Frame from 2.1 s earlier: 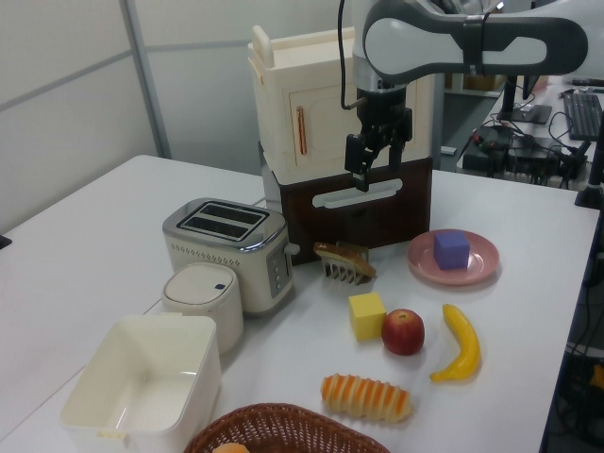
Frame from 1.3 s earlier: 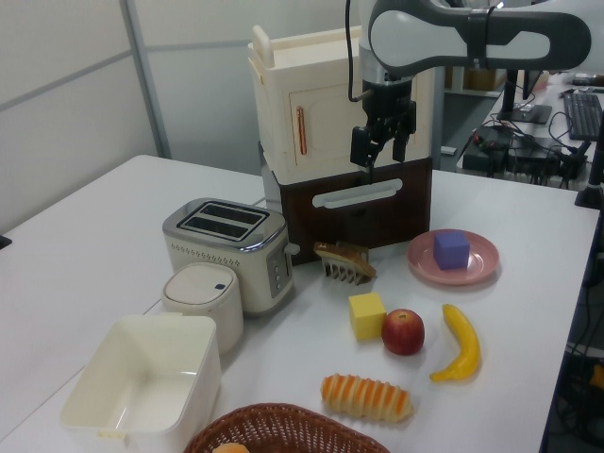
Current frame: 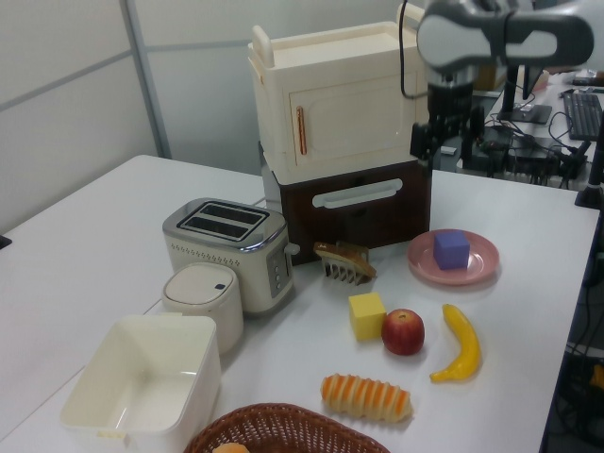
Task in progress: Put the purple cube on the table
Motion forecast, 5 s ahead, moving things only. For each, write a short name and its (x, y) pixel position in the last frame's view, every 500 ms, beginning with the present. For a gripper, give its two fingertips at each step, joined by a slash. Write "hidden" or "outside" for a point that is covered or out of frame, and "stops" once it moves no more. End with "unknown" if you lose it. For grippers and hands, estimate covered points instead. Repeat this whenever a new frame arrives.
gripper: (465, 161)/(429, 176) (453, 212)/(416, 222) (457, 212)/(419, 219) (456, 220)/(418, 226) (475, 218)/(436, 225) (476, 225)/(438, 233) (476, 228)/(438, 237) (476, 231)/(438, 240) (472, 232)/(434, 241) (466, 237)/(437, 244) (461, 237)/(439, 243)

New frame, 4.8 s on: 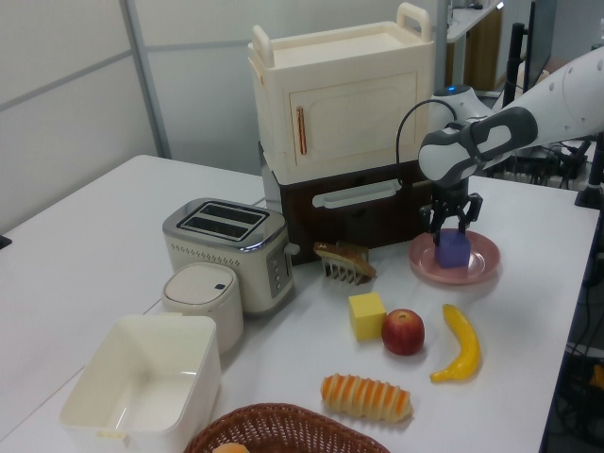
purple cube: (452, 248) (447, 245) (408, 242) (383, 255) (386, 265) (387, 284) stops
gripper: (461, 238)/(439, 243) (457, 234)/(435, 240) (420, 226)/(398, 231) (389, 242)/(366, 249) (394, 244)/(370, 251) (401, 238)/(364, 250) (392, 221)/(354, 234) (383, 177)/(348, 199) (385, 170)/(350, 191) stops

